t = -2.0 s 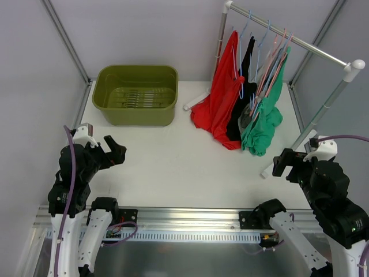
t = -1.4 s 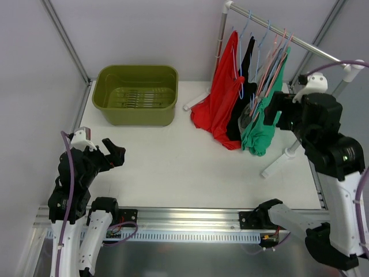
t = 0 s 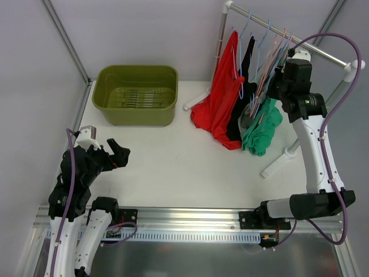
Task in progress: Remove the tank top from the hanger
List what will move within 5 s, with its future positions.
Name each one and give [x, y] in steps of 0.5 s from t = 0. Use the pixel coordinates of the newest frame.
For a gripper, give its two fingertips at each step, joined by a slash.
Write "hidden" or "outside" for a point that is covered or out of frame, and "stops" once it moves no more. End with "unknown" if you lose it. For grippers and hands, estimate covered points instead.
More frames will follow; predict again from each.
green tank top: [265, 115] [271, 110] [281, 112] [281, 163] [261, 159] [241, 153] [218, 145] [196, 150] [202, 174] [197, 182] [197, 182]
pink wire hanger: [277, 80] [289, 77] [303, 100] [324, 150] [289, 143] [253, 134] [237, 132] [226, 116] [244, 80] [278, 72] [292, 118]
robot's left gripper: [108, 152]/[129, 149] [109, 152]/[129, 149] [111, 152]/[131, 150] [126, 124]/[142, 133] [156, 107]/[163, 126] [192, 105]/[209, 117] [176, 97]/[177, 97] [134, 98]/[135, 98] [181, 147]/[182, 147] [153, 158]/[154, 158] [135, 158]/[156, 160]
robot's right gripper: [271, 87]/[274, 88] [283, 88]/[284, 89] [295, 107]/[295, 107] [311, 174]/[312, 174] [261, 167]/[261, 166] [251, 152]/[251, 152] [249, 155]/[249, 155] [238, 152]/[238, 152] [226, 99]/[226, 98] [278, 108]/[278, 108] [283, 133]/[284, 133]

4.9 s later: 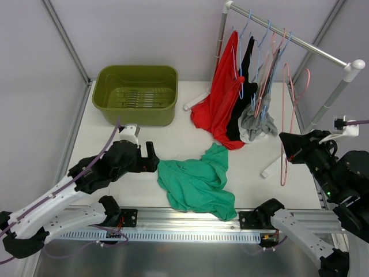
green tank top: [197, 182] [197, 182] [197, 182] [197, 182] [197, 182] [197, 182] [201, 182] [190, 161] [145, 82] [140, 74] [141, 92]
pink wire hanger: [291, 118] [296, 113] [304, 92] [303, 89] [298, 92] [300, 92] [298, 91] [300, 92] [298, 92] [296, 91] [300, 92]
robot's left gripper: [137, 158]/[158, 160] [129, 162]/[149, 165] [129, 164]/[149, 168] [130, 164]/[150, 168] [142, 165]/[162, 172] [181, 173]/[199, 186] [191, 178]/[202, 186] [183, 164]/[184, 165] [132, 77]/[134, 76] [132, 66]/[134, 66] [119, 71]/[140, 66]
robot's right gripper: [282, 132]/[283, 132] [288, 120]/[289, 120] [298, 89]/[299, 89] [289, 100]/[289, 100] [279, 96]/[296, 109] [282, 144]/[307, 150] [262, 169]/[286, 163] [262, 177]/[287, 168] [268, 178]/[294, 169] [265, 173]/[291, 164] [260, 153]/[281, 146]

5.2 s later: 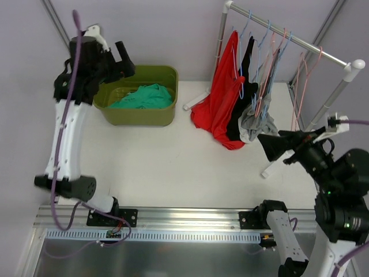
gray tank top: [261, 109] [261, 109] [262, 108] [265, 106] [270, 111] [268, 134] [257, 169] [244, 167] [231, 164] [217, 160] [206, 159]
blue wire hanger: [274, 76] [274, 76] [277, 76] [286, 75] [294, 87] [288, 124] [278, 162] [265, 155] [251, 150] [237, 149] [229, 151]
robot's left gripper: [111, 72]/[134, 66] [114, 142]/[134, 142] [115, 153]/[135, 154] [118, 153]/[138, 155] [120, 153]/[139, 156] [128, 150]/[145, 156] [181, 118]/[191, 140] [217, 109]/[232, 133] [217, 109]/[217, 109] [162, 93]/[164, 93] [160, 101]/[161, 101]
robot's right gripper: [260, 134]/[280, 131] [275, 88]/[284, 90] [275, 81]/[278, 82] [281, 78]/[281, 78] [288, 85]/[288, 86] [281, 141]/[281, 141] [281, 200]/[281, 199] [259, 164]/[259, 164] [257, 166]/[257, 166] [250, 172]/[250, 171] [250, 180]/[250, 180]

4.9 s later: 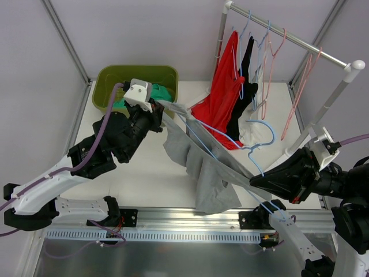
pink wire hanger: [300, 92] [296, 91] [297, 91] [295, 90] [296, 91] [295, 91] [290, 90] [295, 92] [302, 94] [296, 93] [295, 92]
gray tank top: [206, 159] [206, 162] [214, 172] [216, 188] [207, 188] stops
blue wire hanger: [231, 152] [224, 151] [237, 130] [272, 75] [286, 85] [298, 115] [284, 113] [288, 97] [288, 89] stops
robot's left gripper: [162, 100]/[163, 101] [151, 96]/[151, 96] [180, 110]/[181, 110] [191, 164]/[192, 164] [170, 163]/[172, 163] [147, 157]/[166, 159] [137, 163]/[157, 167] [136, 166]/[155, 171] [135, 167]/[154, 172] stops
robot's right gripper: [251, 179]/[251, 179] [241, 167]/[241, 167] [249, 174]/[249, 174] [245, 93]/[245, 93] [304, 113]/[304, 113] [290, 128]/[290, 128] [274, 114]/[274, 114] [281, 100]/[281, 100] [281, 89]/[281, 89] [282, 87]/[282, 87] [274, 89]/[282, 94]

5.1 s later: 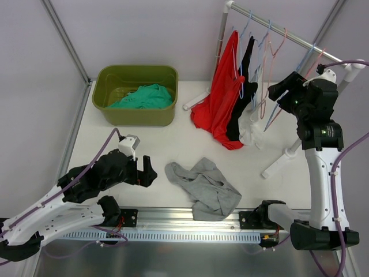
pink wire hanger: [295, 92] [306, 93] [299, 92] [303, 93] [299, 93] [298, 91] [297, 91] [292, 90] [295, 92] [299, 92] [302, 93]
gray tank top: [206, 188] [206, 188] [206, 189] [197, 179] [151, 93] [138, 77] [146, 96] stops
blue wire hanger: [289, 87] [295, 88] [296, 89] [294, 88] [292, 87] [288, 87] [287, 86] [285, 86] [287, 85] [288, 86] [293, 87]
robot's left gripper: [137, 169]/[157, 174] [174, 160]/[193, 170] [200, 179]/[214, 192] [198, 183]/[199, 184] [151, 91]/[154, 91] [126, 73]/[141, 68] [114, 85]/[135, 76] [116, 148]/[136, 146] [117, 156]/[136, 155] stops
robot's right gripper: [271, 87]/[284, 96] [280, 113]/[302, 120] [267, 165]/[291, 159] [265, 178]/[289, 168] [264, 178]/[288, 168] [258, 172]/[278, 163] [255, 147]/[274, 144] [269, 91]/[281, 94] [269, 77]/[278, 79] [272, 74]/[272, 74] [271, 75]/[272, 75]

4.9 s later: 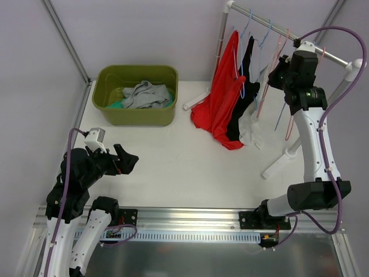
white tank top: [254, 112] [257, 109] [259, 113] [258, 150] [239, 189] [237, 179] [235, 177] [233, 174] [223, 172] [211, 171] [214, 181]
pink wire hanger: [273, 73] [279, 69] [282, 89] [284, 144] [258, 183] [252, 170] [248, 163] [244, 160] [239, 162] [230, 158] [246, 72]
robot's left gripper: [119, 156]/[138, 156] [119, 156]/[138, 157] [120, 156]/[138, 157] [138, 143]/[151, 151] [181, 118]/[192, 140] [209, 124]/[216, 133] [214, 129]/[220, 137] [219, 131]/[219, 132] [188, 117]/[188, 117] [180, 119]/[181, 119] [197, 138]/[197, 139]
robot's right gripper: [271, 75]/[271, 75] [279, 71]/[279, 72] [280, 95]/[281, 95] [285, 163]/[286, 163] [268, 197]/[268, 197] [261, 176]/[261, 176] [259, 168]/[259, 168] [254, 165]/[255, 165] [249, 171]/[249, 171] [249, 173]/[249, 172] [257, 85]/[257, 84]

